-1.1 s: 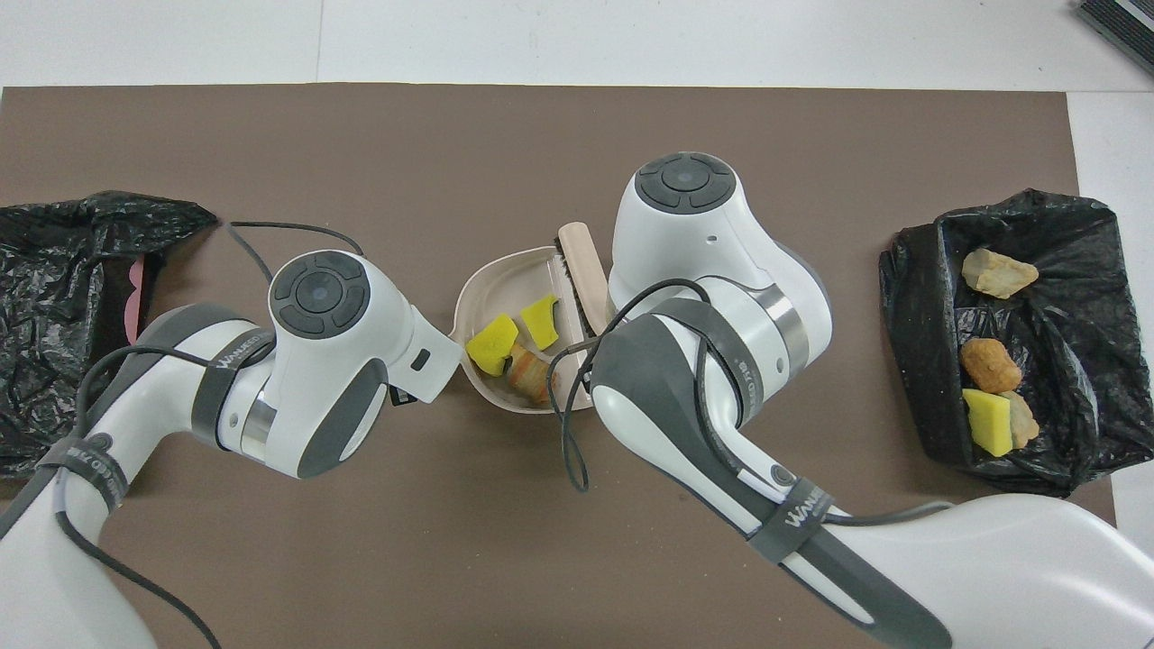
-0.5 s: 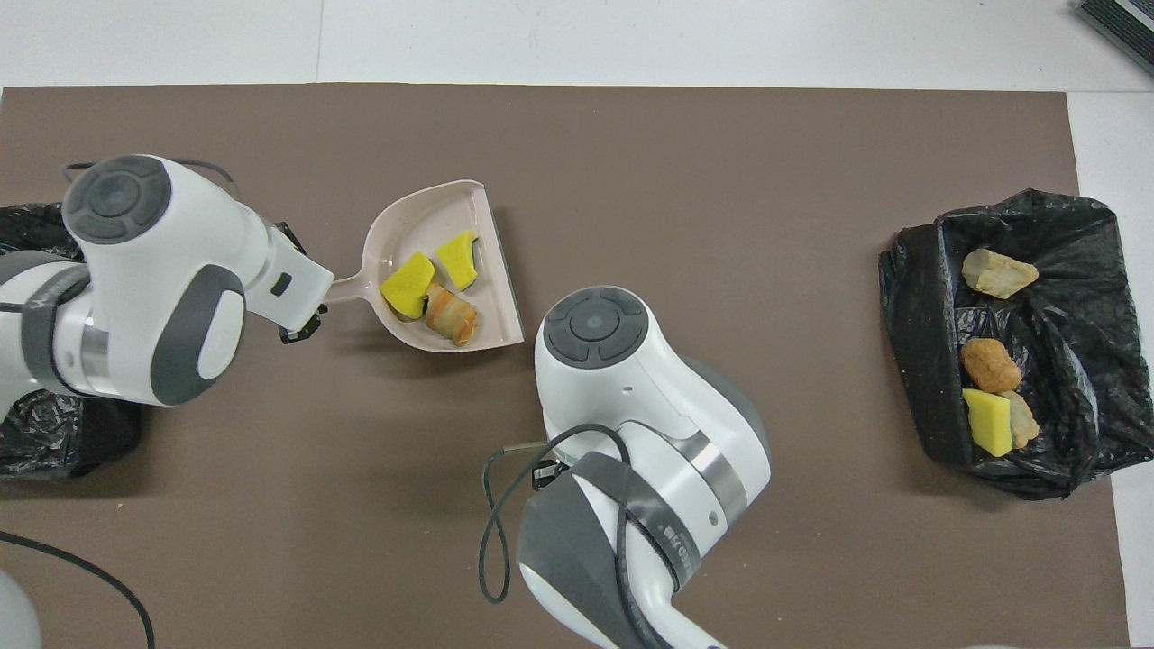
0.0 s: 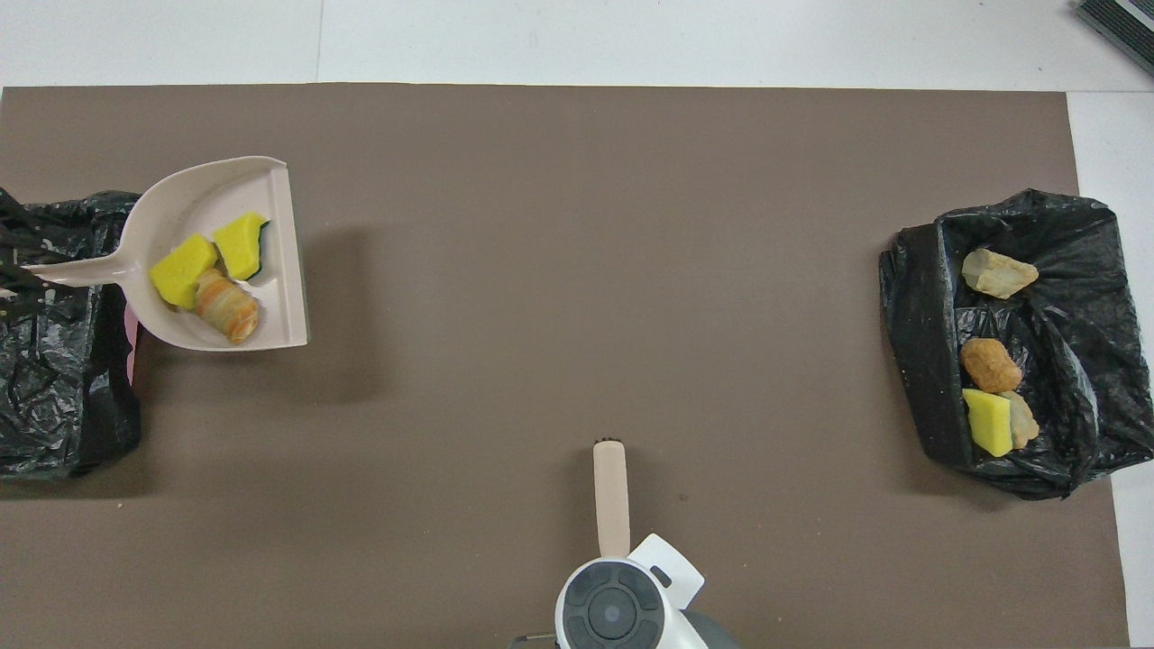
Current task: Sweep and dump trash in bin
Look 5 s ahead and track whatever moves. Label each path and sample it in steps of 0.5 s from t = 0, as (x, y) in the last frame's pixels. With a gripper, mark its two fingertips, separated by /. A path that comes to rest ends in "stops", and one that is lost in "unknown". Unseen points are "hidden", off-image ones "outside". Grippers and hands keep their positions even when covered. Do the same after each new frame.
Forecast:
beige dustpan: (191, 256) (50, 286) (18, 310) (6, 315) hidden hidden (14, 310) (104, 287) (250, 268) (396, 263) (513, 269)
yellow sponge piece: (182, 269) (33, 297) hidden hidden hidden hidden hidden hidden hidden hidden hidden
yellow sponge piece: (240, 245) (91, 275) (18, 296) (2, 299) (10, 307) (6, 312) hidden (5, 312) hidden hidden (5, 312)
golden bread piece: (225, 306) (75, 340) (12, 363) (2, 364) (6, 364) (39, 344) (41, 343) (41, 343) hidden hidden hidden
robot's left gripper: (58, 286)/(56, 260) outside outside outside outside outside outside outside (150, 347)/(128, 328) (345, 367)/(318, 357) (490, 373)/(465, 366)
robot's right gripper: (633, 639)/(612, 640) (637, 634)/(617, 634) (633, 639)/(614, 640) (632, 642)/(611, 643) (628, 601)/(589, 600) (700, 461)/(631, 445) (748, 405)/(670, 389) (857, 333)/(771, 313) (1033, 297)/(931, 281) (1125, 315)/(1012, 294) (1148, 324)/(1034, 301)

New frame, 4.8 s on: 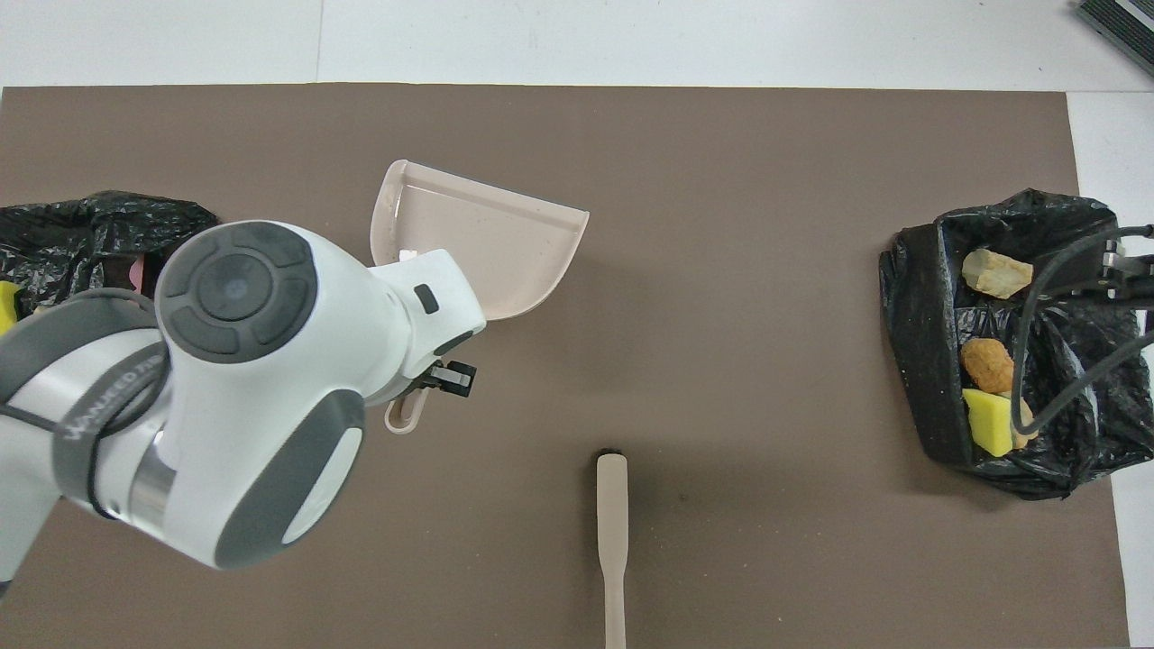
beige dustpan: (472, 267) (555, 272) (569, 275) (581, 278) stops
robot's left gripper: (428, 372)/(401, 364) (539, 366)/(515, 361) (590, 368)/(568, 367) (604, 337)/(555, 344) (517, 275)/(450, 293) (390, 245)/(319, 253) (261, 250)/(181, 248) (202, 271)/(112, 268) (182, 299)/(88, 295) (177, 309)/(82, 304) (146, 304)/(47, 299)
robot's right gripper: (1149, 322)/(1035, 299) (1143, 323)/(1030, 300) (1133, 304)/(1021, 297) (1122, 309)/(1011, 302) (1118, 313)/(1007, 307) stops

